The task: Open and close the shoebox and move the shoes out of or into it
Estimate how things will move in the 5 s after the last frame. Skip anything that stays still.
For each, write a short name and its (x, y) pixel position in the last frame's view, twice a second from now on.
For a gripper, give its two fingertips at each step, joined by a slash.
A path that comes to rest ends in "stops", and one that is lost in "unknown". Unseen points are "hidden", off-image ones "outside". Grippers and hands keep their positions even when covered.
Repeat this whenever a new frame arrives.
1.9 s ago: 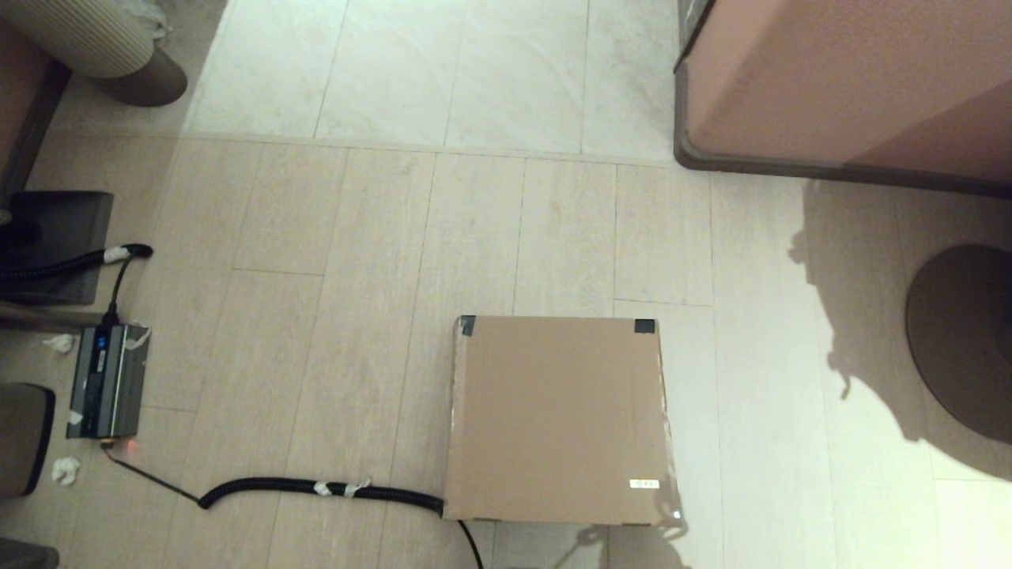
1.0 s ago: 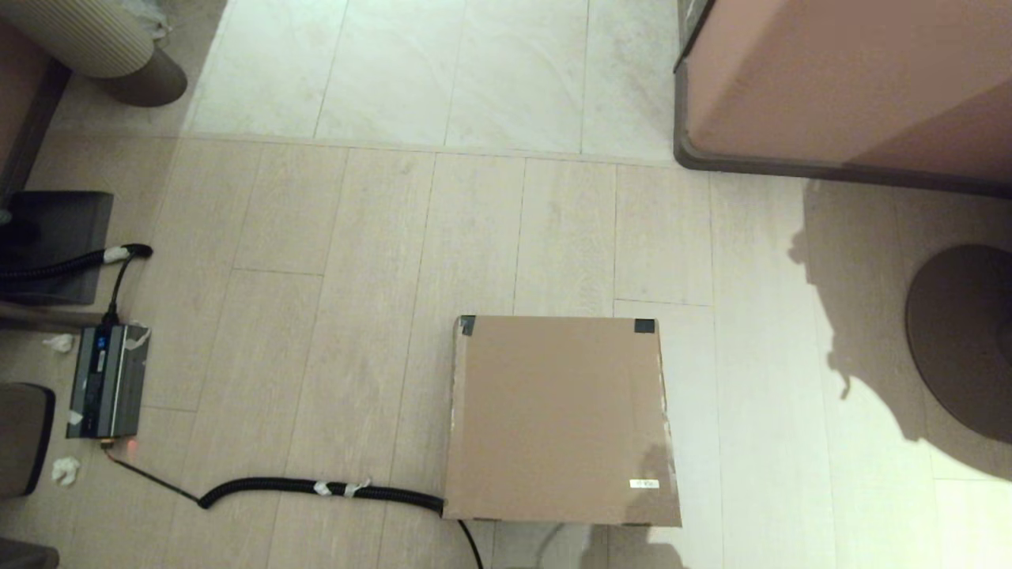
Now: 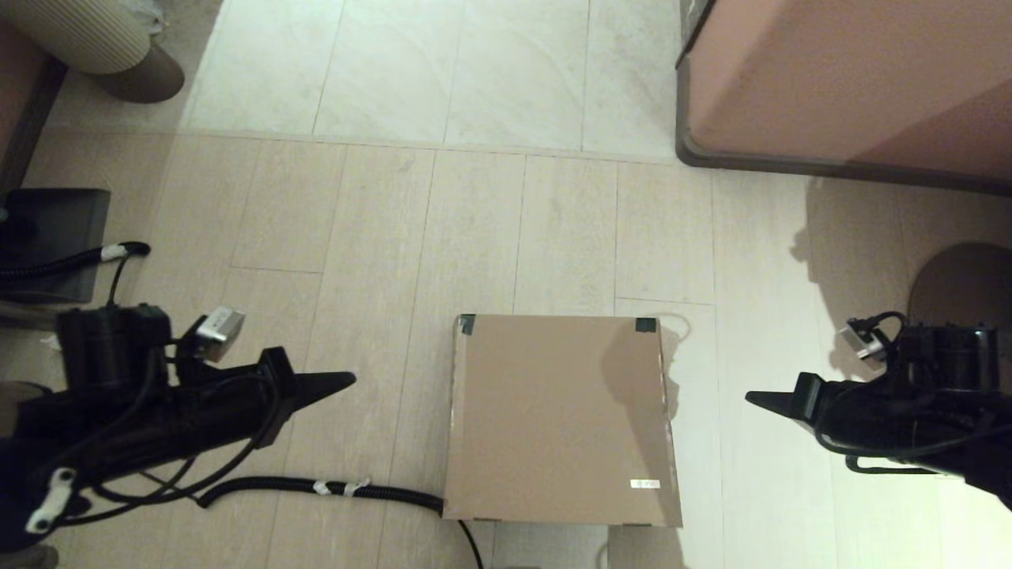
robot's left gripper: (343, 389)/(344, 388) (405, 416)/(406, 415) (423, 423)/(424, 422) (434, 422)/(435, 421) (442, 426)/(443, 425) (450, 426)/(451, 425) (418, 408)/(419, 407) (428, 409)/(429, 409) (447, 429)/(448, 429) (454, 416)/(455, 416) (451, 398)/(452, 397)
robot's right gripper: (747, 394)/(749, 395) (709, 443)/(711, 443) (690, 486)/(691, 486) (677, 499)/(679, 499) (673, 491)/(675, 491) (666, 477)/(668, 478) (675, 470)/(677, 470) (674, 469)/(676, 469) (672, 475)/(674, 475) (672, 473)/(673, 474) (675, 454)/(676, 455)

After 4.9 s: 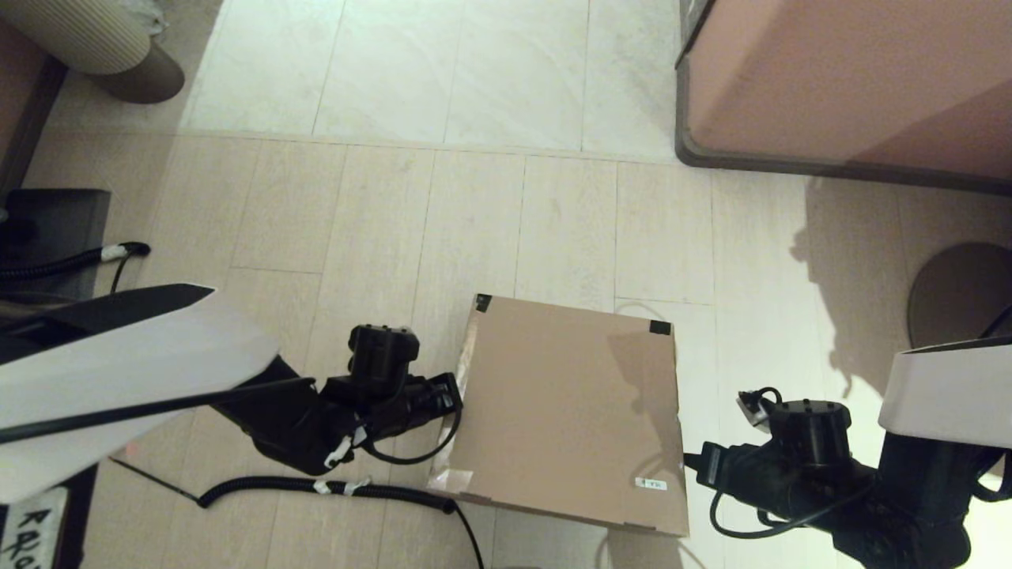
brown cardboard shoebox: (564, 416) (569, 411) (571, 409) (563, 402) (563, 401) (563, 401) (563, 401) (566, 397) (569, 394) (572, 388) (578, 376)
robot's left gripper: (451, 401)/(453, 401) (452, 373)/(453, 373) (455, 358)/(457, 357) (458, 352)/(460, 351) (438, 374)/(440, 373) (440, 390)/(442, 390) (453, 396)/(454, 396) (462, 394)/(463, 393) (463, 378)/(465, 378) (467, 355)/(469, 354) (472, 332)/(473, 331)
robot's right gripper: (674, 457)/(676, 457) (681, 436)/(682, 437) (686, 428)/(688, 429) (698, 443)/(700, 444) (706, 461)/(708, 462) (678, 462)/(680, 463) (667, 483)/(669, 483) (667, 486)/(669, 486) (665, 457)/(666, 458) (674, 438)/(675, 438) (685, 408)/(687, 410)

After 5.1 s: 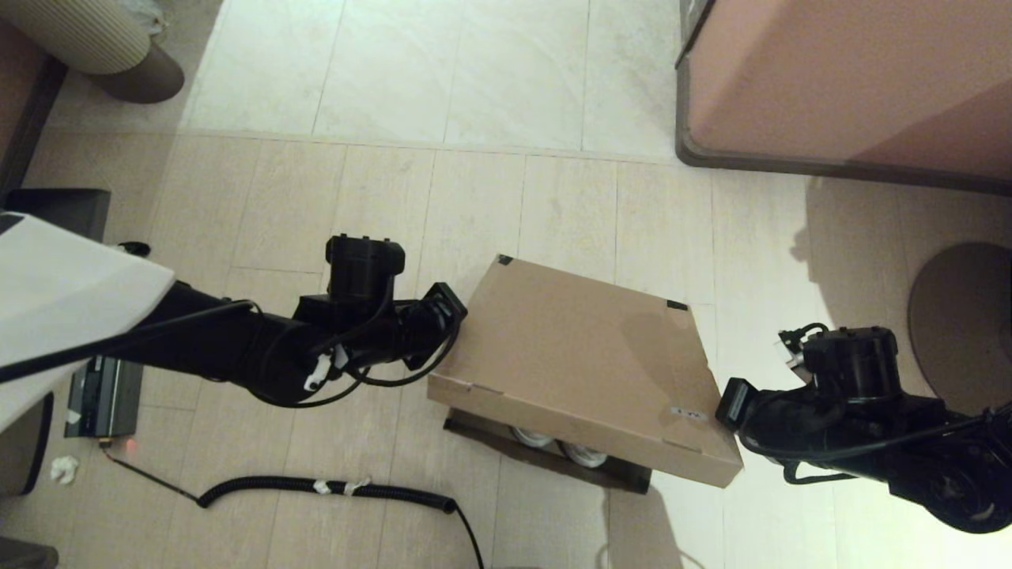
brown cardboard shoebox: (579, 375) (586, 359) (586, 352) (583, 349) (580, 346) (580, 346) (580, 346) (578, 346) (578, 343) (580, 334) (580, 329)
white sneaker: (536, 378) (538, 367) hidden hidden hidden hidden hidden hidden hidden hidden (541, 335)
white sneaker: (591, 394) (595, 382) hidden hidden hidden hidden hidden hidden hidden hidden (596, 346)
robot's left gripper: (473, 329)/(474, 328) (476, 300)/(477, 298) (480, 265)/(481, 263) (465, 233)/(466, 231) (468, 236)/(470, 234) (455, 322)/(456, 321) (464, 337)/(466, 337) (471, 336)/(473, 336) (473, 327)/(474, 327) (475, 311)/(476, 311) (473, 287)/(475, 286)
robot's right gripper: (687, 405)/(688, 406) (693, 370)/(694, 372) (733, 320)/(734, 322) (755, 295)/(756, 297) (750, 290)/(751, 292) (748, 381)/(750, 382) (691, 407)/(693, 408) (668, 418)/(669, 419) (661, 401)/(662, 402) (674, 385)/(675, 386) (680, 371)/(680, 373)

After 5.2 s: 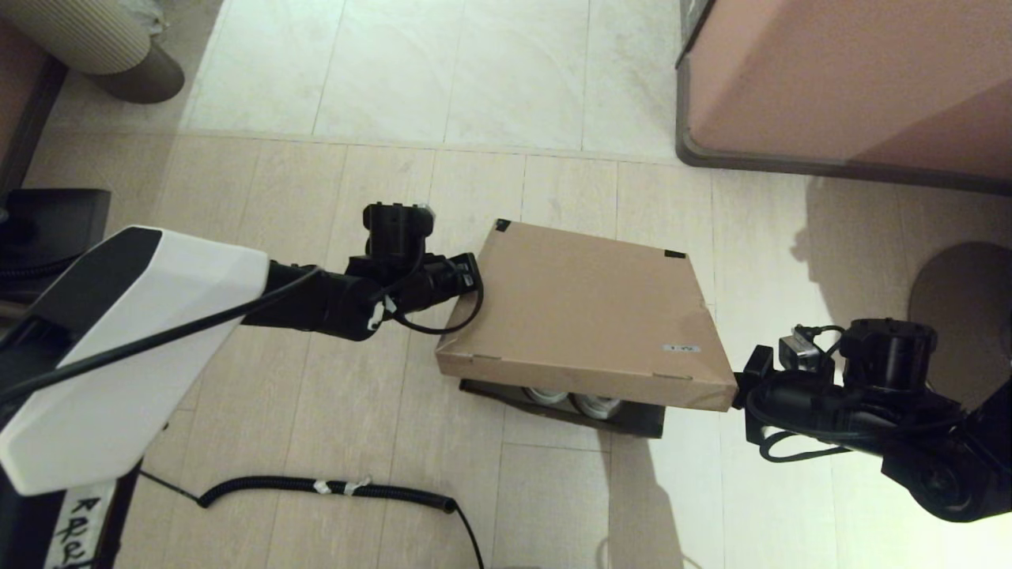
brown cardboard shoebox: (580, 327) (585, 324) (584, 310) (583, 295) (582, 280) (582, 263) (580, 238) (566, 204) (558, 217) (561, 245) (560, 245)
white sneaker: (541, 335) (541, 335) (537, 329) (533, 322) (530, 315) stops
white sneaker: (596, 346) (596, 346) (593, 334) (590, 321) (587, 308) stops
robot's left gripper: (475, 279)/(477, 279) (477, 256)/(479, 255) (445, 223)/(447, 222) (407, 200)/(409, 199) (423, 249)/(425, 248) (411, 308)/(413, 307) (487, 261)/(489, 260) (472, 153)/(474, 152) (449, 235)/(451, 235) (440, 298)/(441, 298) (451, 307)/(453, 307)
robot's right gripper: (683, 374)/(683, 376) (693, 368)/(693, 370) (702, 321)/(702, 323) (701, 269)/(701, 271) (698, 212)/(698, 215) (689, 197)/(689, 200) (669, 198)/(668, 200) (666, 221)/(666, 223) (686, 284)/(687, 285) (693, 321)/(695, 322) (673, 344)/(675, 344)

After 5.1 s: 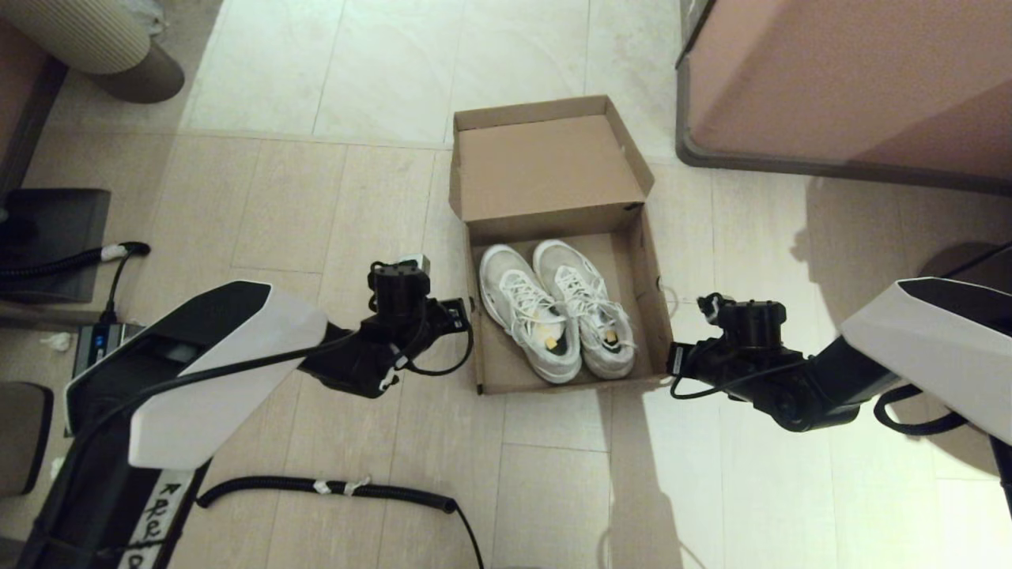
white sneaker: (528, 315) (522, 312) (520, 311) (520, 311) (520, 311) (520, 311) (520, 310) (522, 311) (523, 313) (526, 304) (567, 250)
white sneaker: (585, 308) (578, 313) (577, 315) (577, 315) (577, 315) (577, 315) (576, 313) (577, 315) (580, 319) (592, 313) (647, 268)
robot's left gripper: (453, 307)/(455, 307) (455, 317)/(457, 316) (422, 319)/(424, 319) (349, 311)/(351, 311) (333, 312)/(335, 312) (324, 310)/(327, 309) (297, 308)/(300, 307) (293, 310)/(296, 309) (285, 313)/(287, 312) (268, 297)/(271, 296) (265, 297)/(267, 296)
robot's right gripper: (669, 348)/(670, 349) (657, 388)/(658, 388) (681, 346)/(683, 347) (608, 302)/(638, 304) (553, 317)/(600, 317) (534, 345)/(588, 339) (531, 336)/(583, 332) (546, 337)/(569, 335) (554, 328)/(568, 327) (560, 316)/(574, 315) (608, 264)/(624, 266)

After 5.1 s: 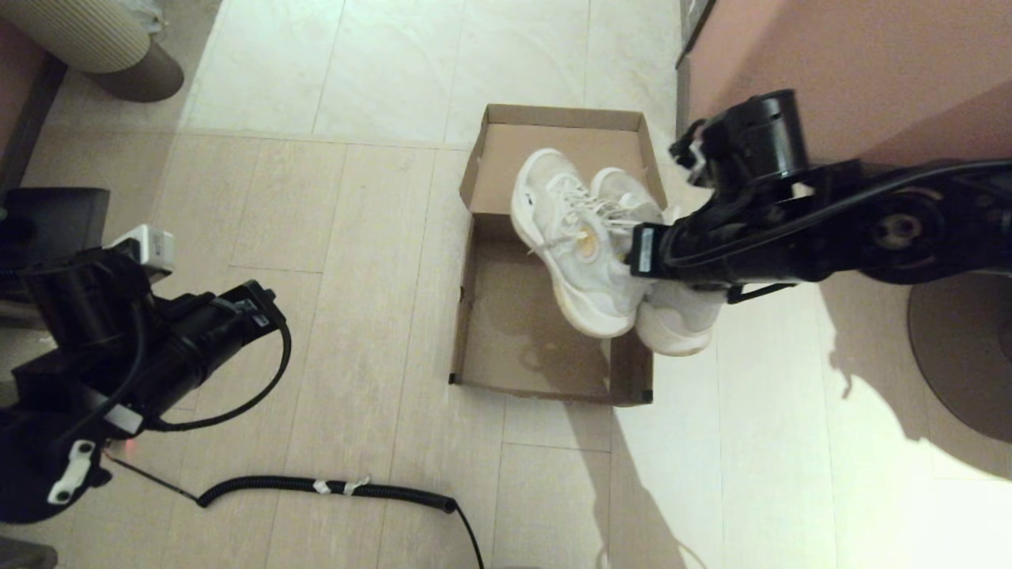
white sneaker: (574, 242) (759, 263) (751, 277) (727, 306) stops
white sneaker: (656, 261) (852, 293) (824, 303) (787, 337) (778, 344) stops
robot's left gripper: (263, 300)/(265, 300) (248, 306)/(250, 305) (243, 302)/(245, 301) (235, 291)/(237, 290) (233, 292)/(235, 291) (232, 297)/(234, 296) (231, 297)/(233, 296) (304, 307)/(306, 306) (314, 299)/(316, 299) (284, 275)/(286, 274) (260, 265)/(263, 264)
robot's right gripper: (628, 253)/(644, 255) (817, 276)/(834, 281) (795, 295)/(810, 299) (762, 333)/(775, 337) (750, 349)/(775, 356) (744, 349)/(793, 363) (774, 333)/(820, 346) (673, 303)/(675, 304) (566, 306)/(568, 306) (525, 366)/(527, 365) (515, 401)/(517, 401)

